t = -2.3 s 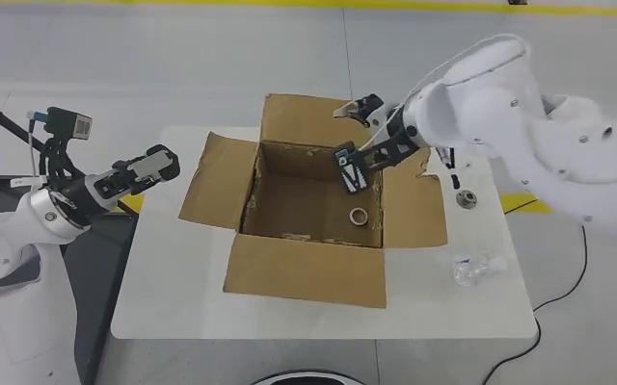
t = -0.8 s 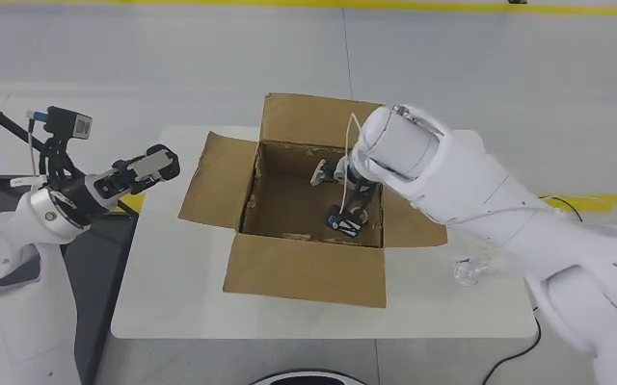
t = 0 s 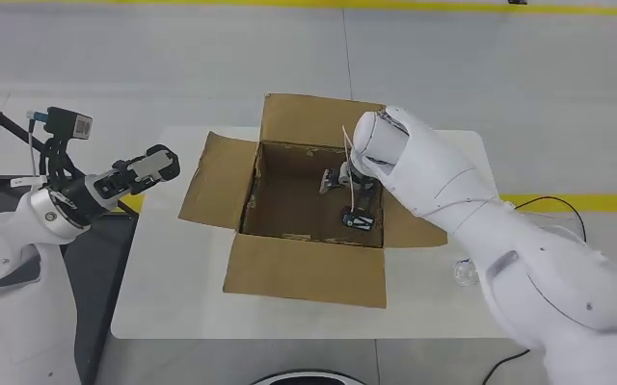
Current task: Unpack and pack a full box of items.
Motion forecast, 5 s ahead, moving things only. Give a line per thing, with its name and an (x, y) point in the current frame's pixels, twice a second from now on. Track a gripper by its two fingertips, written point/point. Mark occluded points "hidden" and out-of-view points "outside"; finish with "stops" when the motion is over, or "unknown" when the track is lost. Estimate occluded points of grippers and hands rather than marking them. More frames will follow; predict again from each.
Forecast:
robot's right gripper: (369, 198)/(317, 184) (370, 201)/(318, 187) (371, 201)/(319, 186) (366, 201)/(314, 187) (363, 211)/(311, 200) (361, 216)/(309, 203) (364, 214)/(314, 200) (362, 217)/(312, 204) (356, 217)/(316, 207) (362, 213)/(313, 200) (363, 216)/(314, 203)

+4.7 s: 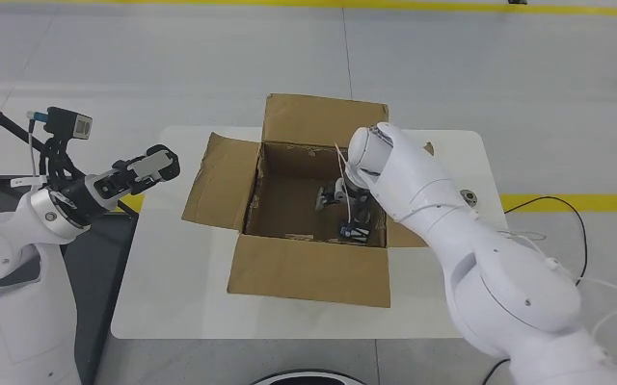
small tape roll: (362, 217) (362, 217) (359, 216) (357, 215) (352, 213) (348, 212) stops
robot's right gripper: (362, 215)/(312, 202) (362, 216)/(315, 203) (358, 216)/(318, 205) (357, 212)/(319, 202) (347, 213)/(327, 207) (346, 211)/(327, 206) (344, 214)/(327, 209) (340, 212)/(332, 210) (336, 208)/(335, 207) (346, 211)/(323, 205) (343, 216)/(325, 211)

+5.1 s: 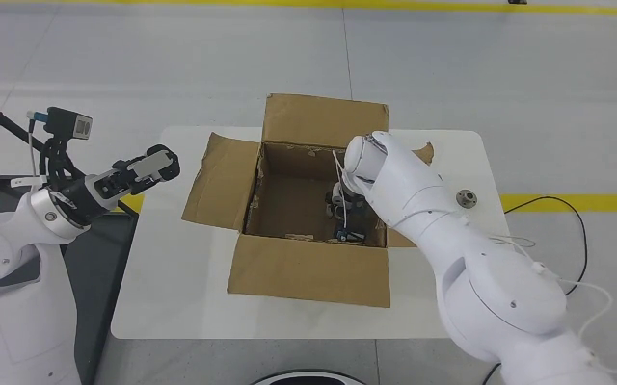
small tape roll: (343, 212) (343, 212) (343, 212) (343, 212) (343, 212) (343, 207) (342, 202) (340, 199) (335, 198) (327, 195) (321, 195)
robot's right gripper: (343, 216)/(325, 211) (341, 213)/(329, 210) (335, 212)/(334, 211) (343, 213)/(325, 208) (336, 214)/(334, 213) (338, 208)/(336, 208) (339, 198)/(337, 198) (330, 196)/(328, 196) (326, 196)/(324, 195) (317, 192)/(316, 191) (312, 190)/(311, 188)

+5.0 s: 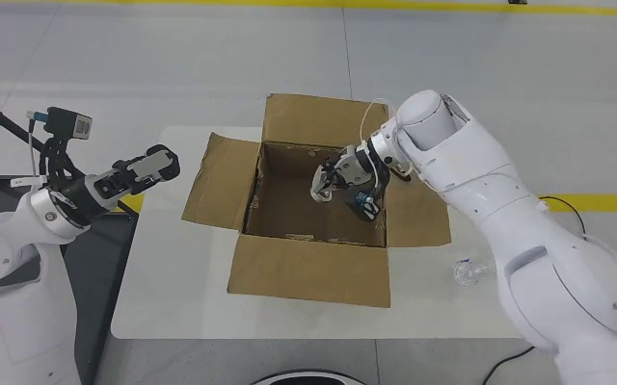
small tape roll: (321, 194) (317, 201) (319, 197) (337, 189) (374, 187) (408, 189) (442, 180) (475, 185) (479, 195) (466, 200) (457, 206)
robot's right gripper: (313, 190)/(311, 188) (309, 195)/(308, 193) (308, 190)/(306, 188) (331, 181)/(330, 179) (371, 179)/(371, 176) (396, 181)/(396, 178) (426, 169)/(426, 166) (481, 175)/(482, 172) (473, 187)/(474, 185) (466, 192)/(467, 189) (457, 197)/(458, 195)

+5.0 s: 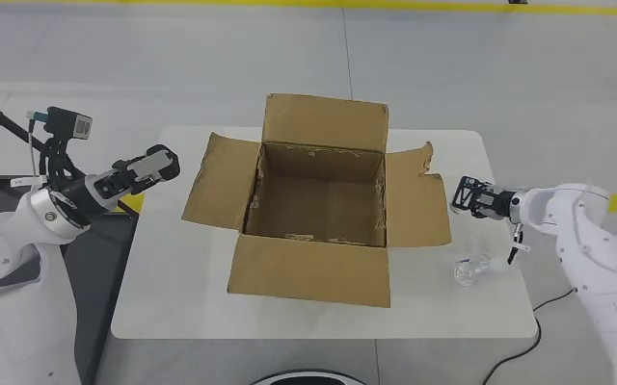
small tape roll: (457, 206) (450, 209) (446, 211) stops
robot's right gripper: (457, 197)/(458, 195) (452, 201)/(453, 199) (451, 205)/(452, 203) (448, 211)/(452, 199) (449, 213)/(457, 190) (451, 224)/(471, 176) (466, 219)/(496, 169) (484, 204)/(524, 159) (540, 202)/(577, 163) (533, 214)/(573, 171) (543, 266)/(586, 222)

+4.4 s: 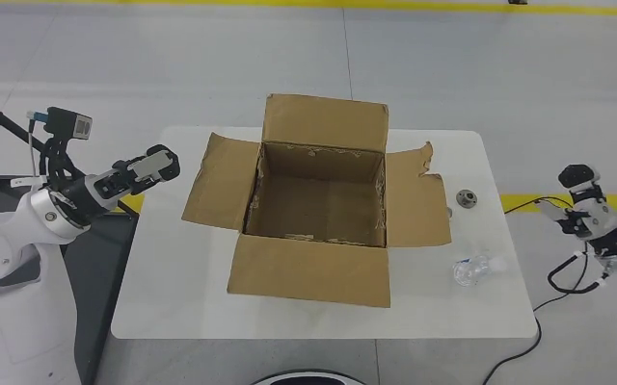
robot's right gripper: (536, 204)/(573, 164) (542, 259)/(586, 213) (541, 267)/(584, 223) (532, 298)/(576, 257) (532, 311)/(577, 271) (532, 311)/(577, 271) (519, 309)/(560, 266) (493, 312)/(538, 278) (485, 301)/(533, 272) (463, 290)/(512, 259) (446, 288)/(481, 260)

